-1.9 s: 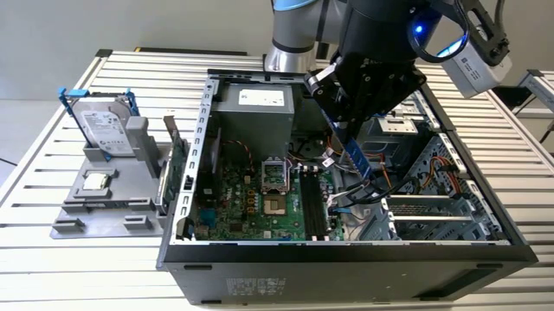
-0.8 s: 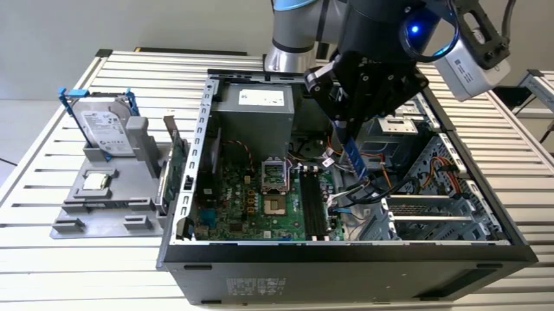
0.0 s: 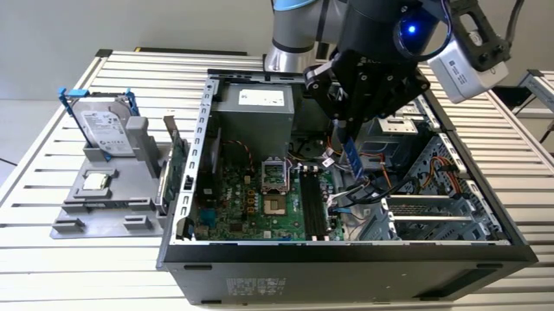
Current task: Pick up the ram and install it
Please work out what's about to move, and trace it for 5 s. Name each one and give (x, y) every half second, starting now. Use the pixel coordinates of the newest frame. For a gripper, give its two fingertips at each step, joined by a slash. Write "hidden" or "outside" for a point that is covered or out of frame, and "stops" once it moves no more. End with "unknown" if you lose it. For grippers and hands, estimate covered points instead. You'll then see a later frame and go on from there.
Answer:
RAM stick: (345, 139) (344, 139) (344, 140) (344, 140) (343, 141) (343, 142) (342, 144) (341, 145) (341, 147) stops

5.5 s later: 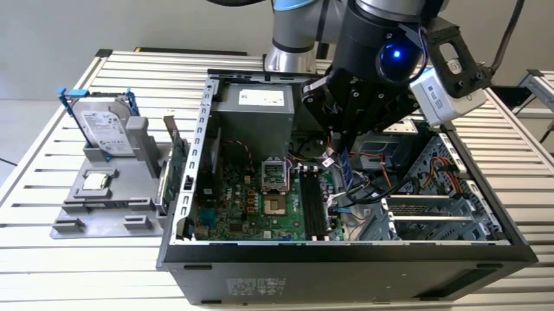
RAM stick: (339, 152) (339, 153) (338, 155) (338, 157) (338, 158) (337, 159) (337, 160) (336, 161) stops
gripper: (342, 149)/(342, 149) (342, 150)/(342, 150) (341, 152)/(341, 152) (340, 154)/(340, 154) (340, 154)/(340, 154) (339, 155)/(339, 155) (337, 156)/(337, 156) stops

